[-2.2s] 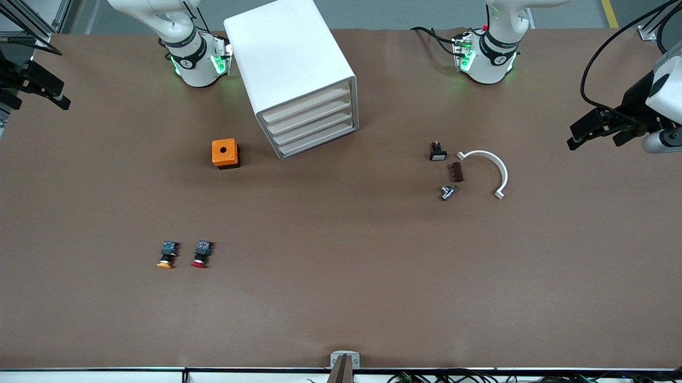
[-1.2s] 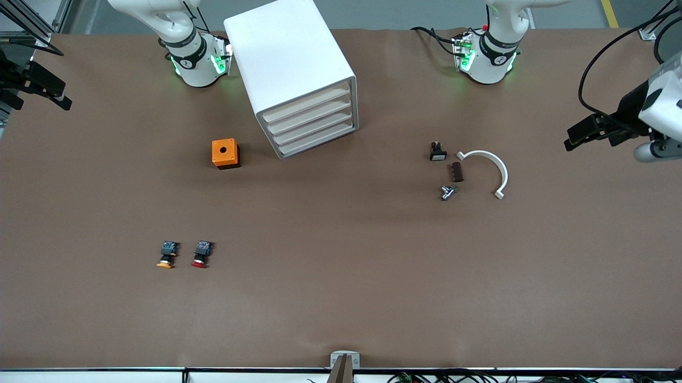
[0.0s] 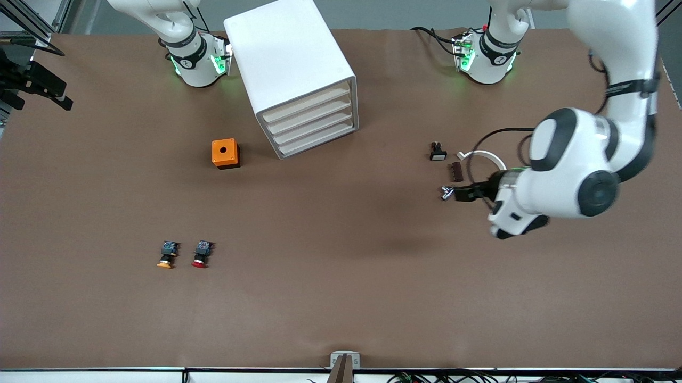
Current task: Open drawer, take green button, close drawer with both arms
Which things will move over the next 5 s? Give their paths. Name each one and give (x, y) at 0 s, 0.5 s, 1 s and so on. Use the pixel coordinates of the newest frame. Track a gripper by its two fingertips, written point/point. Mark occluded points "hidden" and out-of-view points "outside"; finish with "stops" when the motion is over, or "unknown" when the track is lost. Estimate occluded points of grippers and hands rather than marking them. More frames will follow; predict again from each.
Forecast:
white drawer: (305, 111) (305, 111) (305, 111) (305, 111) (305, 111) (305, 111) (305, 111) (305, 111) (309, 119) (314, 129) (319, 138)
robot's left gripper: (457, 191)/(488, 182) (393, 182)/(411, 156) (368, 171)/(374, 145) (359, 159)/(359, 139) (350, 142)/(349, 130) (340, 129)/(339, 118) (335, 118)/(334, 110) (333, 113)/(333, 111) (337, 119)/(337, 117) (346, 135)/(346, 133) (352, 149)/(352, 147)
robot's right gripper: (24, 106)/(70, 107) (24, 106)/(70, 106) (25, 106)/(70, 106) (25, 106)/(70, 106) (24, 106)/(70, 106) (26, 114)/(71, 115) (58, 152)/(98, 154) (67, 154)/(105, 162) (115, 144)/(148, 160) (169, 139)/(198, 161) (247, 141)/(268, 165)

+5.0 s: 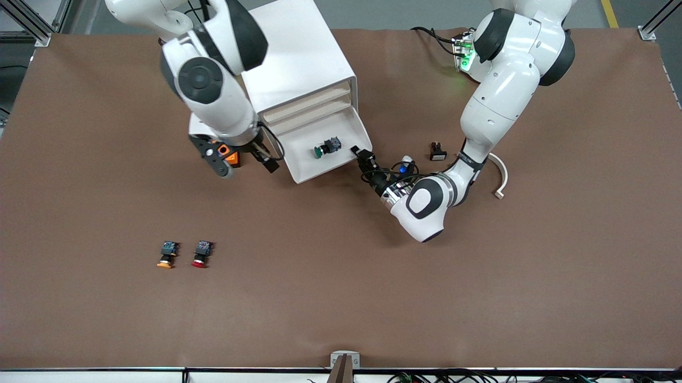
green button: (327, 147) (327, 147) (327, 147) (327, 147) (327, 147) (327, 147) (295, 175) (253, 211) (230, 244) (224, 254) (234, 252)
robot's left gripper: (352, 149)/(352, 147) (355, 157)/(355, 148) (355, 176)/(365, 154) (363, 190)/(381, 169) (377, 215)/(398, 196) (368, 223)/(392, 207) (360, 221)/(385, 206) (351, 218)/(377, 203) (336, 203)/(362, 190) (327, 188)/(353, 177) (315, 172)/(341, 162)
robot's right gripper: (248, 141)/(270, 166) (298, 143)/(315, 166) (314, 137)/(332, 159) (321, 136)/(338, 157) (322, 138)/(337, 156) (326, 144)/(333, 153) (305, 160)/(314, 169) (254, 200)/(266, 206) (225, 237)/(237, 241) (220, 246)/(232, 249) (230, 243)/(242, 246)

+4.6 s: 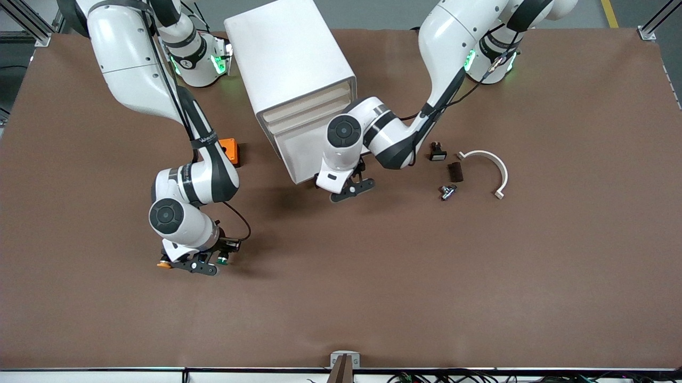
white drawer: (319, 138) (313, 126) (308, 116) (306, 112) stops
green button: (224, 254) (236, 252) (241, 250) stops
robot's left gripper: (325, 185)/(351, 175) (313, 169)/(339, 159) (305, 155)/(330, 144) (301, 149)/(324, 136) (299, 147)/(321, 132) (303, 162)/(325, 147) (329, 179)/(354, 162) (407, 171)/(439, 159) (493, 171)/(528, 161) (538, 163)/(574, 157) (546, 151)/(583, 145)
robot's right gripper: (221, 246)/(233, 249) (233, 243)/(245, 245) (234, 244)/(250, 247) (222, 250)/(250, 255) (207, 249)/(238, 254) (163, 236)/(196, 237) (97, 200)/(136, 202) (56, 176)/(98, 177) (48, 171)/(91, 172) (36, 152)/(80, 155) (26, 129)/(71, 132)

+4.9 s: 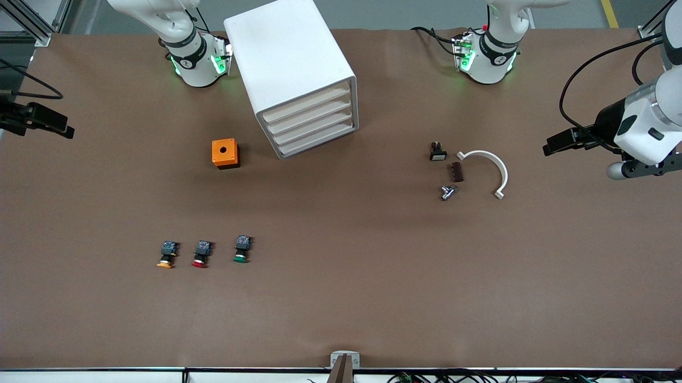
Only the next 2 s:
robot's left gripper: (545, 152)/(582, 146) (557, 153)/(594, 147) (568, 151)/(608, 144) (577, 133)/(618, 129) (577, 131)/(619, 127)
robot's right gripper: (26, 131)/(71, 134) (26, 117)/(70, 119) (19, 110)/(64, 111) stops

